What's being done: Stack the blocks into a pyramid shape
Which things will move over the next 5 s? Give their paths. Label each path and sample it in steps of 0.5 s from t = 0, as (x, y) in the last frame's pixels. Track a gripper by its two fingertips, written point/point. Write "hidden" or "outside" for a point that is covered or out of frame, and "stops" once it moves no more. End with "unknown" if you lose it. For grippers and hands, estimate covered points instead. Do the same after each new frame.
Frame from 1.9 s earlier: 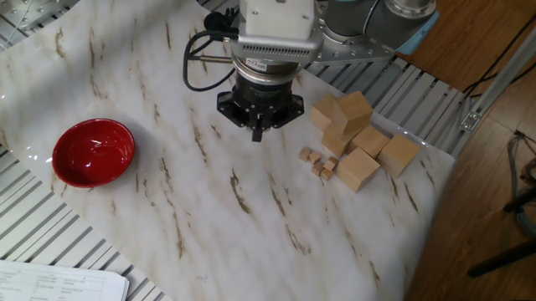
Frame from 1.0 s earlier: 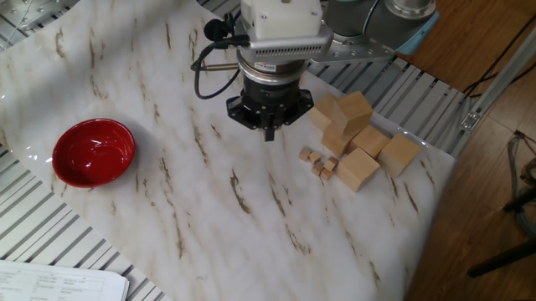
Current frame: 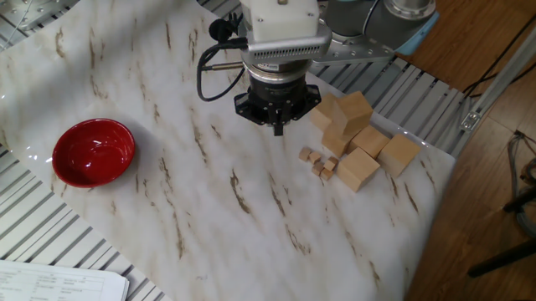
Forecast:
gripper: (281, 128)/(280, 128) (281, 125)/(280, 125) (298, 121)/(298, 121) (317, 118)/(316, 118) (331, 112)/(330, 112) (333, 108)/(332, 108) (340, 109)/(340, 109) (350, 100)/(349, 100) (354, 97)/(347, 98) (353, 94)/(329, 104) (359, 103)/(333, 116)

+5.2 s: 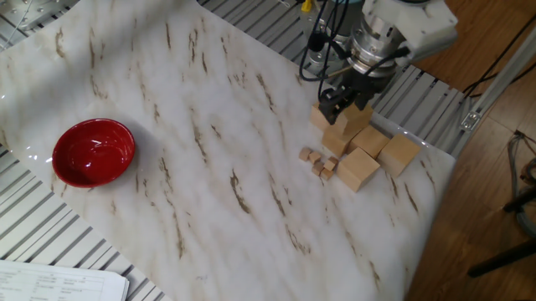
gripper: (360, 104)/(331, 118) (359, 106)/(327, 122) (357, 111)/(325, 127) (356, 111)/(328, 125) (343, 109)/(335, 113) (334, 113)/(334, 113) (341, 122)/(341, 122) (346, 124)/(346, 125) (347, 122)/(347, 122) (354, 115)/(354, 115) (356, 106)/(356, 106)

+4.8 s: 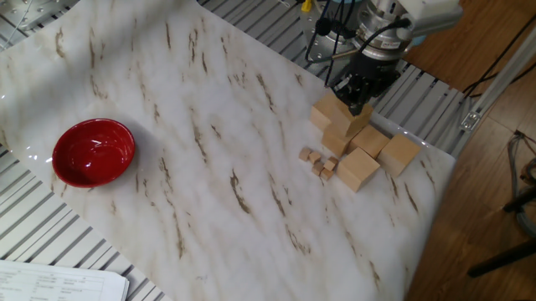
gripper: (355, 109)/(355, 109) (360, 106)/(360, 106) (363, 102)/(362, 103) (370, 102)/(359, 106) (369, 100)/(347, 111) (361, 90)/(333, 106) (354, 84)/(324, 104) (359, 86)/(329, 106) (364, 88)/(332, 107) (372, 92)/(339, 109) (372, 96)/(340, 112)

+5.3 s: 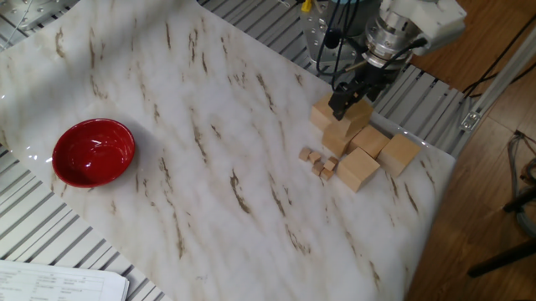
large wooden cube: (352, 114) (352, 114) (352, 114) (349, 117) (349, 113) (346, 109) (329, 106) (312, 103) (307, 106) (316, 112) (321, 120)
gripper: (370, 97)/(339, 114) (367, 99)/(337, 116) (364, 104)/(335, 119) (357, 112)/(338, 121) (356, 108)/(342, 114) (345, 106)/(337, 108) (328, 100)/(322, 102) (311, 101)/(308, 102) (305, 106)/(305, 106) (313, 111)/(313, 111) (317, 120)/(317, 120)

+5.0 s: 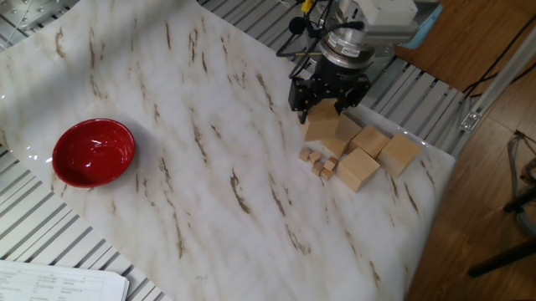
large wooden cube: (321, 120) (314, 131) (310, 134) (309, 132) (299, 130) (285, 130) (271, 138) (268, 142) (269, 142) (265, 145) (258, 151)
gripper: (318, 119)/(317, 119) (312, 129)/(312, 129) (308, 135)/(307, 135) (307, 133)/(307, 132) (305, 129)/(304, 129) (289, 130)/(288, 130) (271, 136)/(270, 136) (266, 142)/(265, 142) (269, 139)/(268, 140) (265, 144)/(265, 144) (260, 154)/(259, 154)

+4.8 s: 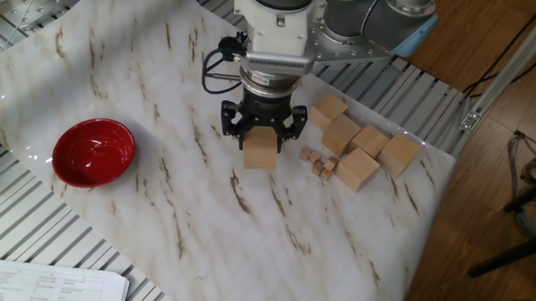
large wooden cube: (260, 148) (255, 155) (252, 157) (247, 153) (216, 139) (184, 130) (167, 137) (165, 147) (169, 145) (179, 155) (183, 161)
gripper: (261, 149)/(261, 149) (258, 158)/(257, 158) (255, 158)/(255, 158) (251, 155)/(251, 155) (220, 141)/(220, 141) (189, 133)/(189, 133) (167, 134)/(166, 134) (167, 149)/(167, 149) (170, 145)/(170, 145) (184, 156)/(183, 156) (186, 161)/(185, 160)

